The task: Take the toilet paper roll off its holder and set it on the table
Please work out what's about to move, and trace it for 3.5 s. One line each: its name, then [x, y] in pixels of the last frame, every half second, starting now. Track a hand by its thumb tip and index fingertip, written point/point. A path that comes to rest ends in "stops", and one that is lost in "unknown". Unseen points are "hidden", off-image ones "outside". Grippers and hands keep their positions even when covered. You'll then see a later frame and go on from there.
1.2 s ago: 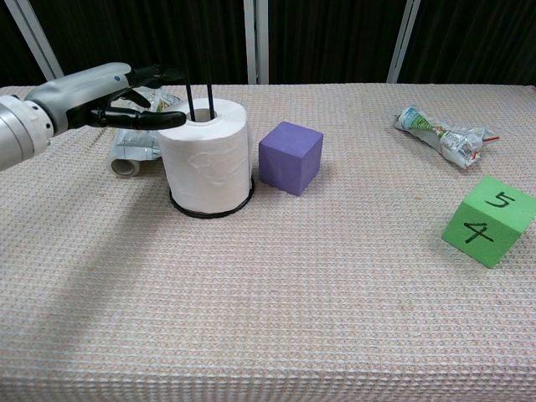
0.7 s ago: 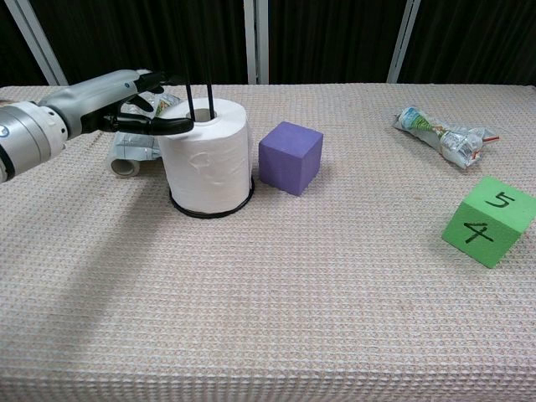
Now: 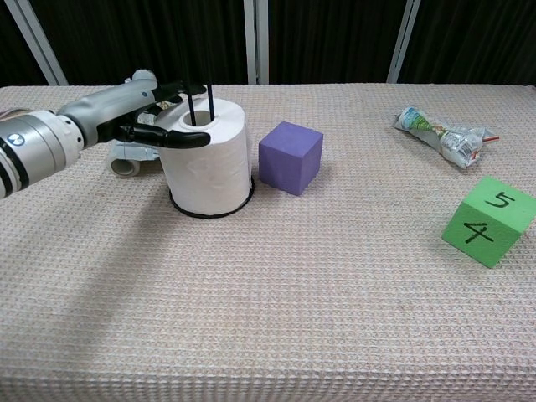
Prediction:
white toilet paper roll: [205, 156] [207, 157] [207, 139] [206, 112] hidden [52, 95] [69, 203] [64, 208]
black wire roll holder: [206, 131] [206, 131] [209, 129] [224, 123] [248, 120] stops
purple cube: [291, 157] [291, 157] [293, 157] [304, 154] [319, 152] stops
silver and black robot hand: [209, 139]/[205, 89] [212, 164]/[210, 94] [207, 158]/[210, 76] [208, 127]/[206, 51] outside [31, 126]/[45, 30] [71, 235]/[84, 116] outside

